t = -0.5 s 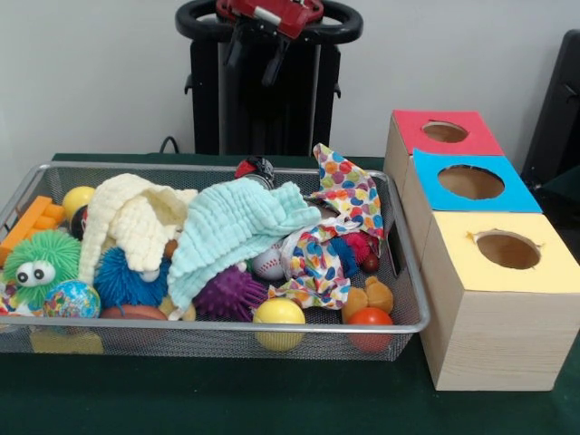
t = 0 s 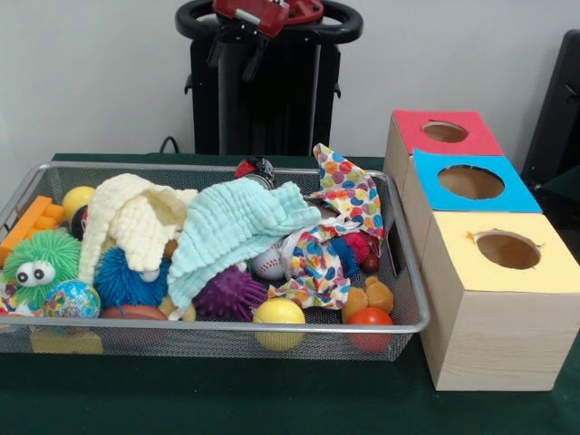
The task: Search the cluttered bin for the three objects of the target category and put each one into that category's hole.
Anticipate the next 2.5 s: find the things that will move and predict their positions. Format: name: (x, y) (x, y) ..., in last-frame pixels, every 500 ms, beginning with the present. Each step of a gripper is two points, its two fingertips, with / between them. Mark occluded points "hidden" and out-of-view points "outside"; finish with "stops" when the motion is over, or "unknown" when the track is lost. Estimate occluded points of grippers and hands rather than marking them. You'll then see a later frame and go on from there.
gripper: (240, 76)/(213, 65) (220, 87)/(193, 78) (200, 107)/(173, 100) (192, 126)/(164, 121) (226, 157)/(197, 158) (270, 194)/(241, 199)

